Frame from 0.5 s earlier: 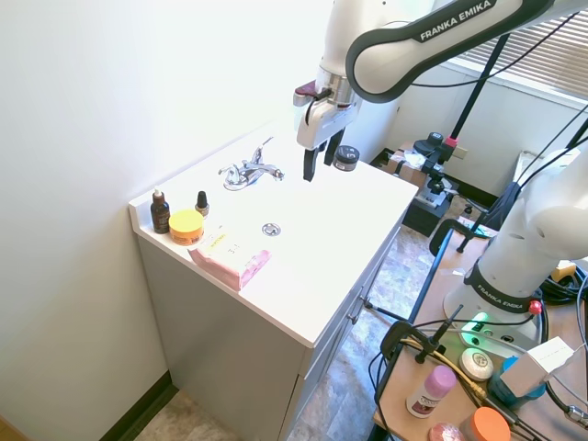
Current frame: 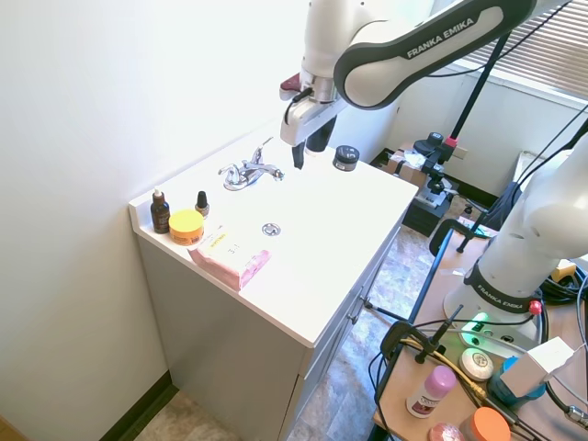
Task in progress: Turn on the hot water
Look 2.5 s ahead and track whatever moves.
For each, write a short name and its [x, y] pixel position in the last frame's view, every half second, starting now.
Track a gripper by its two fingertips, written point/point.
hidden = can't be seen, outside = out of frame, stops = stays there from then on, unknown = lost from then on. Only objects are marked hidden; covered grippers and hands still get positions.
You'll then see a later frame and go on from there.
robot gripper: [300, 169]/[322, 149] [262, 151]/[288, 132] [232, 157]/[260, 137] [220, 169]/[247, 148] [220, 175]/[246, 154] [239, 176]/[265, 157]

